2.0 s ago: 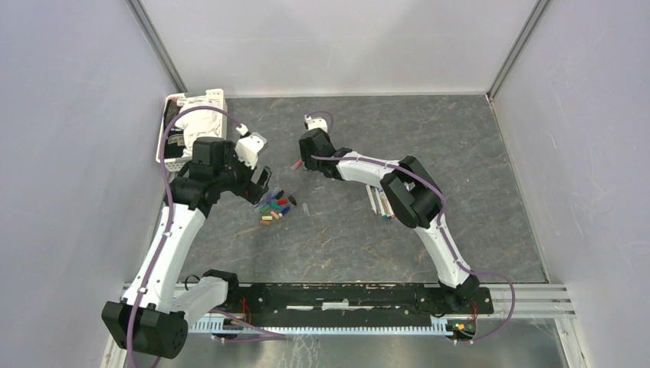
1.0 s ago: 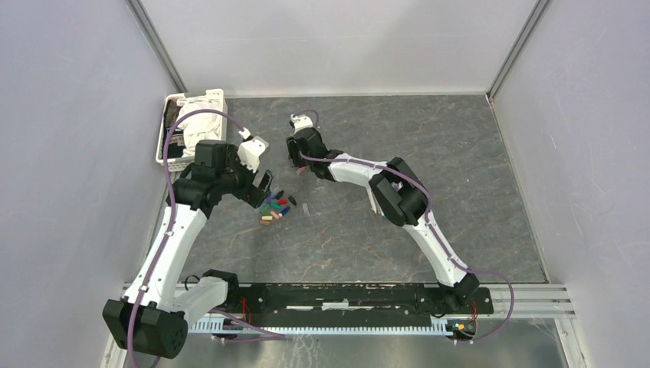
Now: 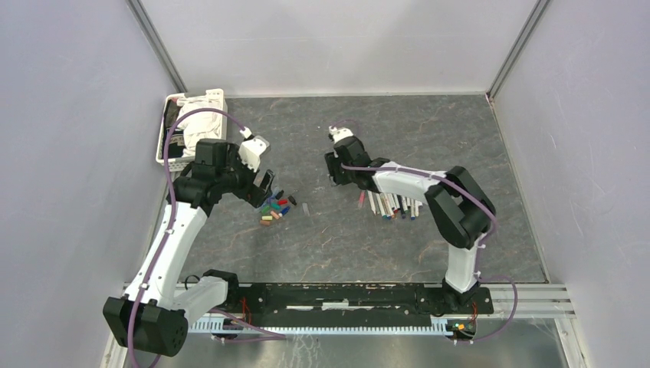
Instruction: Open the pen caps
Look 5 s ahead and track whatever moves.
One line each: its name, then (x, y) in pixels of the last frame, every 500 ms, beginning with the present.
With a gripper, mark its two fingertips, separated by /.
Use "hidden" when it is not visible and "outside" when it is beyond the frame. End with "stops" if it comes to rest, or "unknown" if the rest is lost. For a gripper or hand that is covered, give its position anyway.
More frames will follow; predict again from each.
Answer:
pink highlighter pen: (364, 191) (361, 190) (359, 189) (347, 181) (333, 171) (298, 162) (289, 161) (291, 162) (281, 178) hidden hidden
translucent pink pen cap: (361, 202) (359, 201) (357, 200) (348, 194) (338, 186) (298, 182) (290, 181) (288, 180) (269, 189) hidden hidden
robot's left gripper: (248, 175)/(271, 192) (252, 174)/(273, 191) (254, 173)/(275, 190) (255, 173)/(276, 191) (260, 171)/(281, 187) (280, 170)/(295, 187) (288, 174)/(297, 190) (295, 182)/(296, 184) (273, 190)/(273, 190) (255, 213)/(255, 213) (258, 213)/(258, 213)
robot's right gripper: (333, 176)/(345, 172) (358, 196)/(369, 194) (354, 193)/(364, 191) (355, 184)/(358, 183) (334, 171)/(334, 171) (298, 158)/(298, 158) (289, 162)/(289, 162) (292, 160)/(292, 160) (306, 151)/(317, 149) (287, 203)/(295, 199) (269, 220)/(275, 217)

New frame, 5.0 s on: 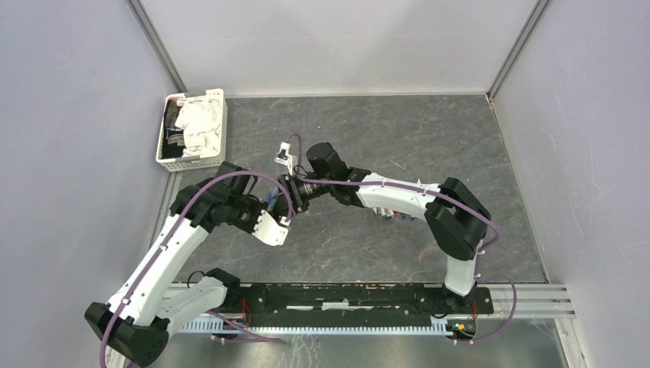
pink highlighter pen: hidden hidden hidden (340, 236) (371, 203) (373, 197) stops
robot's left gripper: (259, 213)/(259, 213) (258, 207)/(258, 207) (280, 202)/(280, 202) (263, 184)/(263, 184) (289, 197)/(289, 197) (294, 199)/(295, 202) (295, 198)/(298, 204) (282, 154)/(298, 175) (256, 135)/(277, 155) (252, 137)/(274, 155) (235, 135)/(260, 150)
robot's right gripper: (269, 222)/(274, 219) (271, 222)/(271, 222) (297, 220)/(297, 220) (337, 239)/(337, 239) (375, 211)/(375, 211) (376, 204)/(376, 204) (373, 197)/(373, 197) (373, 188)/(373, 188) (374, 191)/(379, 191) (374, 194)/(374, 194) (383, 169)/(399, 169)

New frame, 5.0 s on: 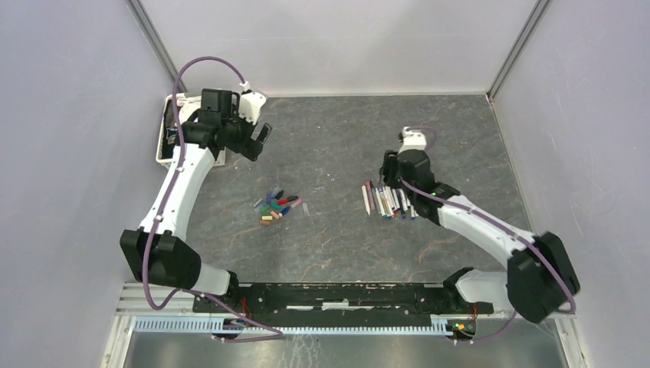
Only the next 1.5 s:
robot's left gripper: (235, 134)/(261, 150) (231, 161)/(256, 166) (234, 166)/(258, 168) (236, 186)/(261, 188)
robot's right gripper: (382, 170)/(397, 170) (451, 194)/(479, 204) (460, 197)/(487, 208) (438, 180)/(468, 182)

